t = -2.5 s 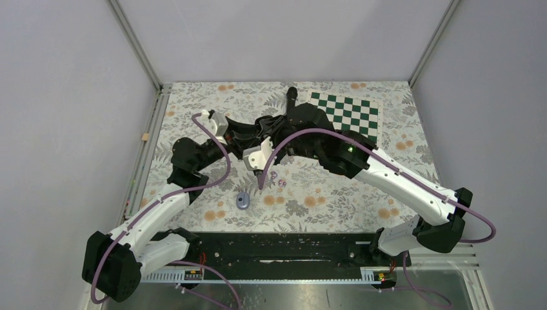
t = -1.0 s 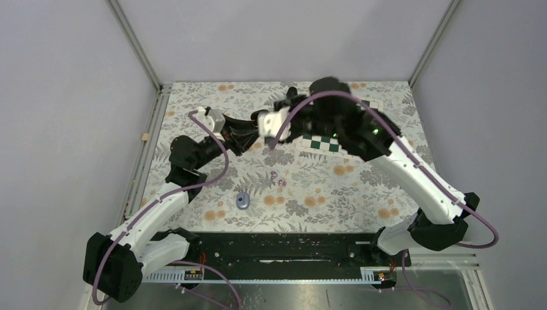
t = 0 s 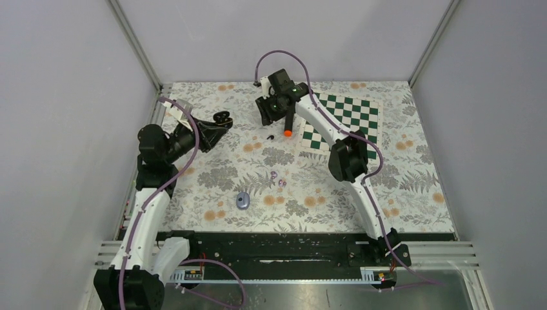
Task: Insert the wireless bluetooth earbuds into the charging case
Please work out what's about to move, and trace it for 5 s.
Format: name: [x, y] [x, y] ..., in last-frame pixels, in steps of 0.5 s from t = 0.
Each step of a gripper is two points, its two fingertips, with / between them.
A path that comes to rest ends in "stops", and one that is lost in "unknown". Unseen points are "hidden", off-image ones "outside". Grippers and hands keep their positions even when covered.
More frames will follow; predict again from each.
black charging case: [222, 117] [218, 117] [215, 116] [214, 115] [212, 113] [211, 110] [210, 108] [209, 108] [207, 110] stops
robot's left gripper: [223, 125]/[227, 127] [219, 124]/[223, 126] [215, 123]/[219, 125] [213, 122]/[217, 124] [211, 120]/[215, 122] [211, 116]/[215, 119] [210, 115]/[215, 117] [211, 113]/[215, 116] [208, 116]/[213, 118] stops
robot's right gripper: [263, 125]/[270, 121] [262, 135]/[274, 132] [262, 136]/[272, 135] [265, 137]/[272, 136] [265, 141]/[270, 140] [267, 140]/[267, 140] [266, 134]/[270, 132] [265, 133]/[272, 129] [258, 133]/[267, 131] [255, 129]/[263, 130] [256, 137]/[261, 138]

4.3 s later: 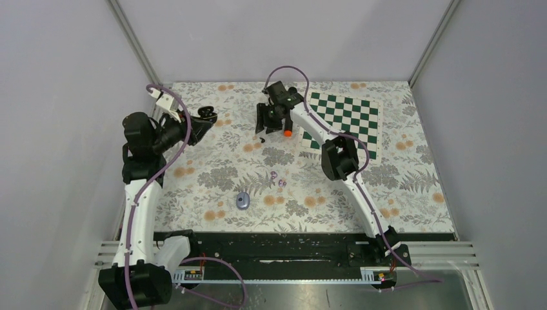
small black earbud: [262, 140] [262, 143] [263, 146] [272, 154] [273, 156] [273, 156] [273, 156] [273, 156] hidden hidden hidden
robot's right gripper: [256, 132]/[266, 132] [256, 136]/[262, 136] [257, 145]/[260, 145] [270, 153]/[273, 153] [282, 142]/[287, 140] [278, 151]/[289, 149] [271, 156]/[281, 156] [270, 156]/[277, 157] [274, 157]/[276, 157] [290, 160]/[292, 158] [296, 167]/[295, 164]

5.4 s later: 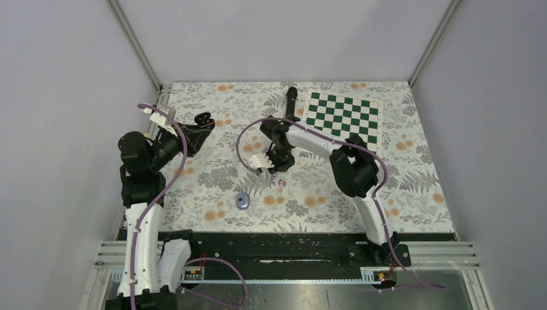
black charging case: [203, 119] [203, 118] [203, 117] [204, 117] [204, 118] [204, 119] [204, 119] [202, 118] [202, 118] [204, 120] [218, 123]
robot's left gripper: [204, 126]/[209, 128] [205, 125]/[209, 128] [205, 124]/[209, 126] [205, 125]/[210, 127] [205, 126]/[210, 128] [205, 126]/[210, 128] [204, 126]/[209, 128] [203, 126]/[208, 128] [203, 126]/[208, 128] [203, 126]/[208, 128] [235, 130]/[239, 133]
robot's right gripper: [285, 171]/[283, 168] [283, 170]/[280, 166] [285, 167]/[282, 156] [286, 161]/[291, 157] [280, 164]/[287, 162] [285, 166]/[289, 161] [282, 173]/[283, 166] [283, 171]/[283, 165] [280, 172]/[280, 166] [280, 169]/[280, 165] [293, 135]/[293, 131]

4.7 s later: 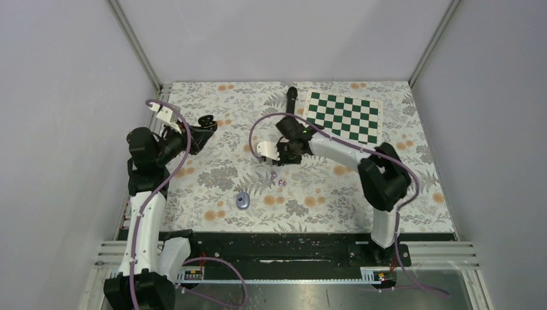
black charging case: [207, 122] [226, 124] [246, 126] [265, 128] [266, 128] [266, 127] [266, 127] [267, 127] [268, 126] [269, 128] [273, 134]
robot's left gripper: [208, 128]/[213, 130] [252, 128]/[255, 132] [264, 132]/[267, 138] [265, 132]/[268, 138] [265, 132]/[268, 137] [265, 131]/[269, 137] [265, 131]/[268, 136] [267, 132]/[271, 137] [269, 130]/[272, 135] [268, 131]/[271, 136] [271, 137]/[273, 143]
robot's right gripper: [287, 163]/[286, 160] [297, 112]/[297, 108] [286, 117]/[285, 113] [277, 121]/[277, 118] [278, 123]/[277, 120] [278, 123]/[277, 120] [277, 125]/[276, 122] [278, 129]/[276, 127] [285, 132]/[279, 125] [287, 128]/[282, 111] [297, 142]/[298, 133]

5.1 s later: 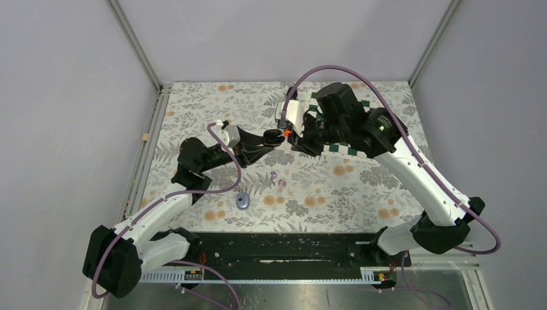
robot's right gripper: [292, 148]/[293, 141] [285, 149]/[287, 144] [283, 142]/[284, 140] [278, 139]/[279, 137] [275, 138]/[277, 135] [278, 142]/[281, 137] [272, 139]/[282, 123] [269, 134]/[282, 119] [272, 130]/[285, 117] [273, 128]/[286, 116] [271, 132]/[283, 119]

